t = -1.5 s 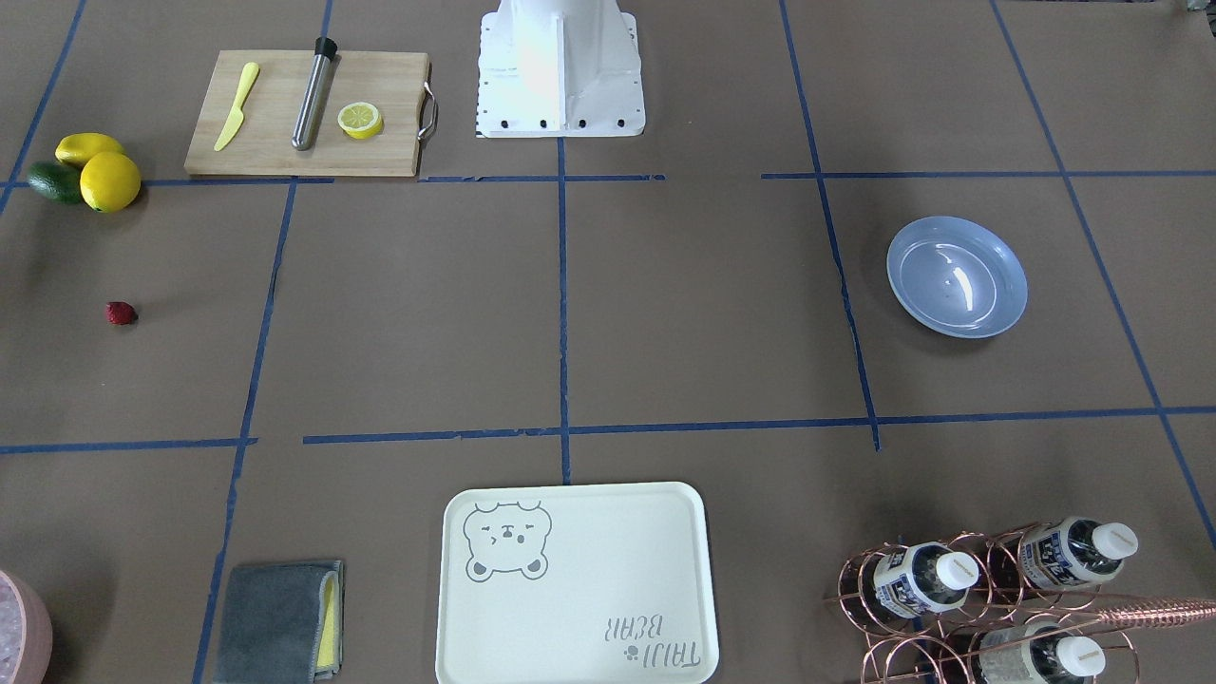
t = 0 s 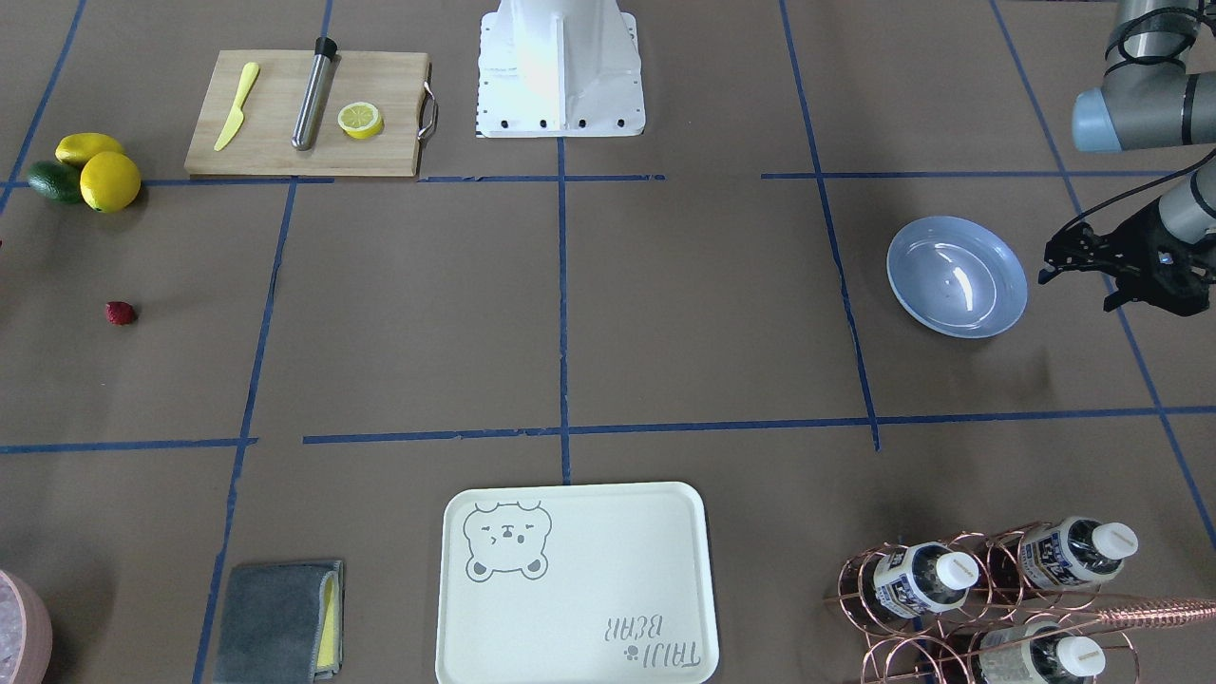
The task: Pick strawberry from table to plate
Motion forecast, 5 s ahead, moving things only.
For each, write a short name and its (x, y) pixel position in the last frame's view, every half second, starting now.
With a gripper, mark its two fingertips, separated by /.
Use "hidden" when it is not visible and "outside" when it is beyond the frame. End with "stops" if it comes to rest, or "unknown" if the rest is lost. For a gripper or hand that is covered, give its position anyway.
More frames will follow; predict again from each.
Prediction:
light blue plate: (958, 277) (958, 277) (958, 277) (948, 269) (853, 267) (710, 272) (567, 277) (544, 278) (550, 280) stops
robot's left gripper: (1094, 307)/(1035, 283) (1062, 306)/(1011, 283) (1031, 301)/(1001, 286) (1010, 294)/(1006, 292) (961, 279)/(958, 277) (783, 275)/(780, 274) (621, 269)/(618, 269) (597, 273)/(595, 273) (618, 272)/(615, 272) (622, 272)/(613, 272) (650, 271)/(595, 265)
robot's right gripper: outside outside outside outside outside outside outside outside outside (3, 262)/outside (88, 272)/(22, 284)

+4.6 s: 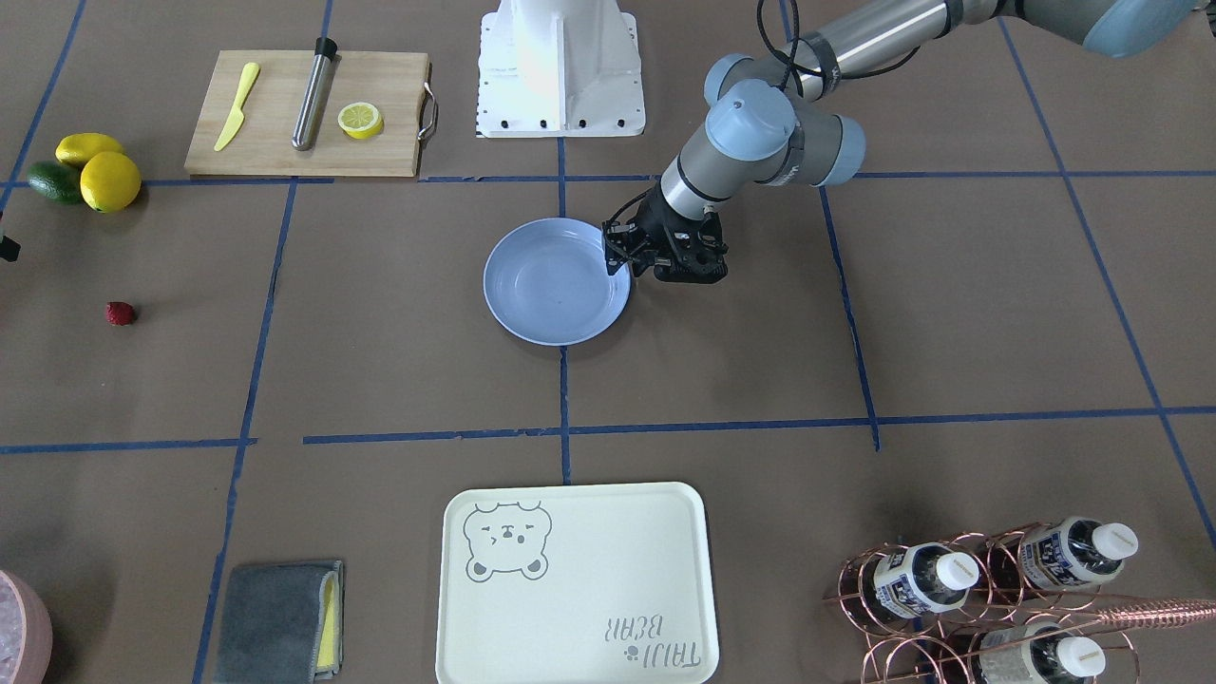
small red strawberry: (120, 313) (120, 313) (120, 313) (120, 313) (122, 313) (124, 312) (135, 307) (161, 293) (281, 278) (457, 257) (494, 267)
robot's left gripper: (632, 272)/(603, 270) (654, 273)/(597, 266) (658, 275)/(599, 267) (660, 276)/(601, 268) (662, 277)/(603, 271) (662, 279)/(604, 272) (663, 281)/(604, 274) (673, 279)/(615, 272) (726, 296)/(665, 279) (795, 301)/(732, 278) (835, 302)/(771, 278)
robot's right gripper: (17, 263)/outside (114, 281)/(47, 290) (135, 304)/(64, 308) (152, 316)/(85, 320) (155, 321)/(100, 325) (149, 321)/(108, 324) (144, 318)/(120, 320) (187, 303)/(163, 306) (323, 295)/(302, 298) (475, 263)/(452, 264) (548, 271)/(525, 270)

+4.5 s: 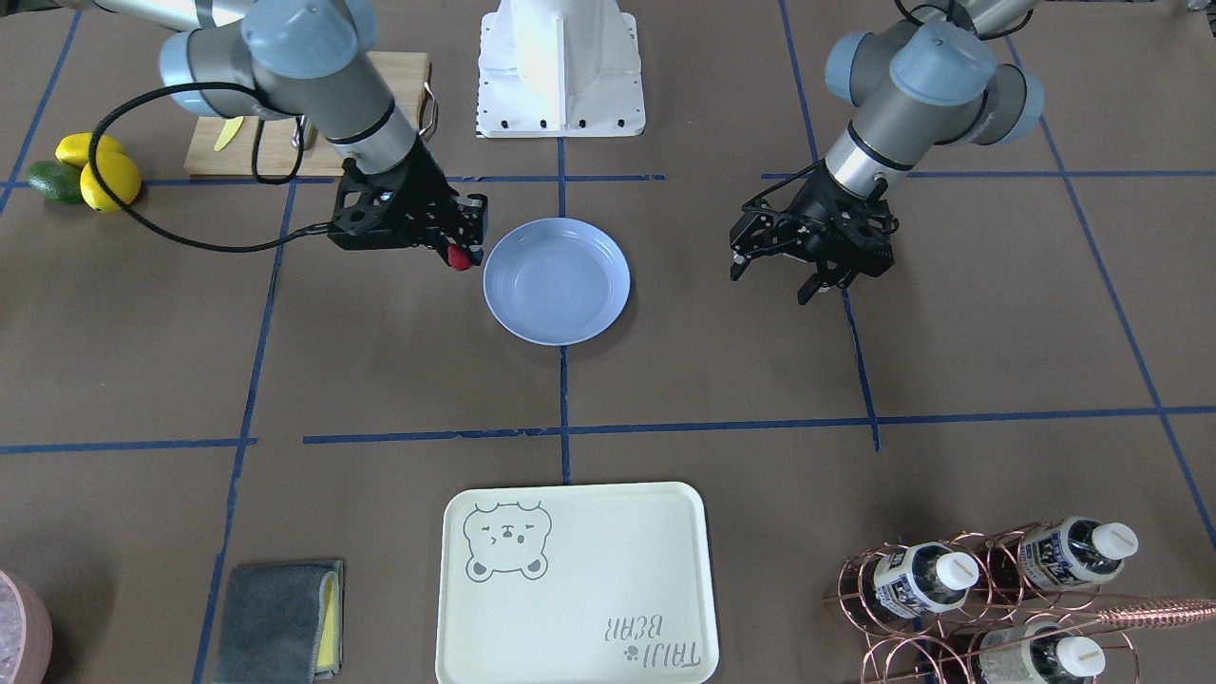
small red strawberry: (458, 256) (494, 267) (530, 277) (551, 284) (556, 285) stops
robot's left gripper: (795, 301)/(733, 279) (835, 302)/(771, 278) (835, 300)/(771, 275) (834, 302)/(770, 277) (833, 302)/(769, 277) (833, 302)/(769, 278) (837, 302)/(774, 278) (896, 305)/(831, 282) (1064, 311)/(989, 284) outside/(1163, 247) outside/(1174, 200)
robot's right gripper: (476, 263)/(453, 264) (548, 271)/(526, 270) (559, 286)/(537, 284) (561, 288)/(540, 286) (566, 289)/(544, 286) (578, 289)/(540, 284) (575, 277)/(511, 269) (437, 256)/(366, 254) (223, 287)/(139, 292) outside outside

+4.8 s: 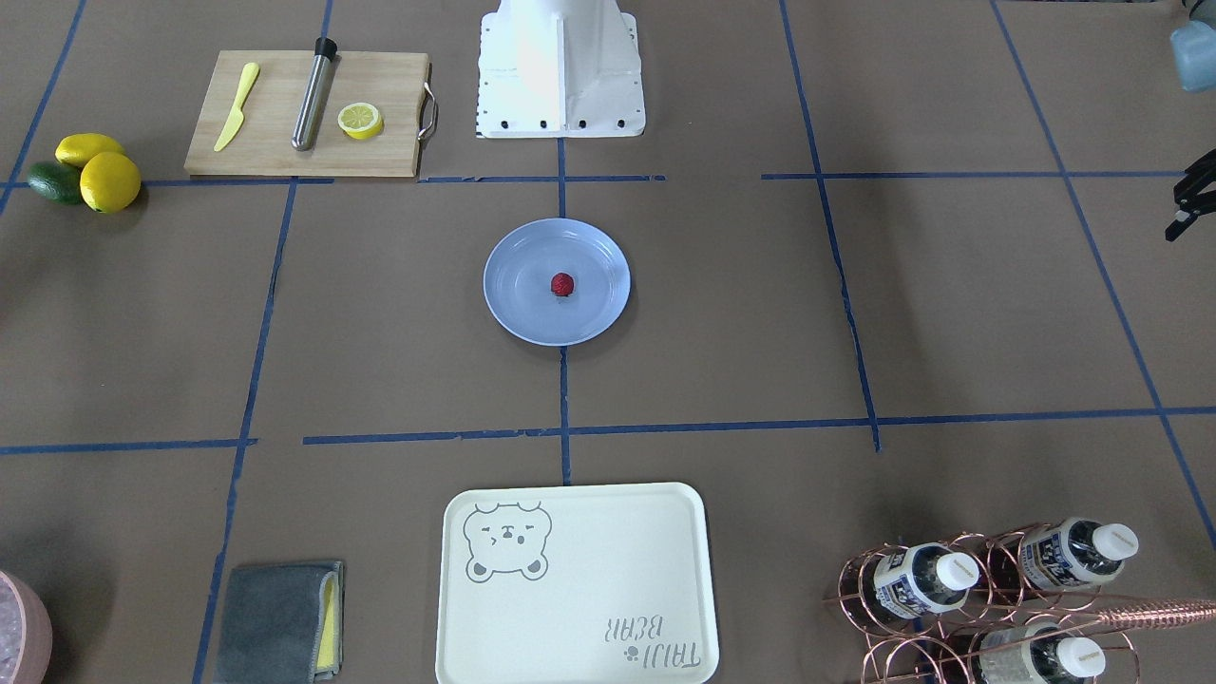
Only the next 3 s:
robot's left gripper: outside/(1174, 210) outside/(1177, 194) outside/(1193, 194) outside/(1195, 180) outside/(1197, 168) outside/(1188, 165) outside/(1188, 168)

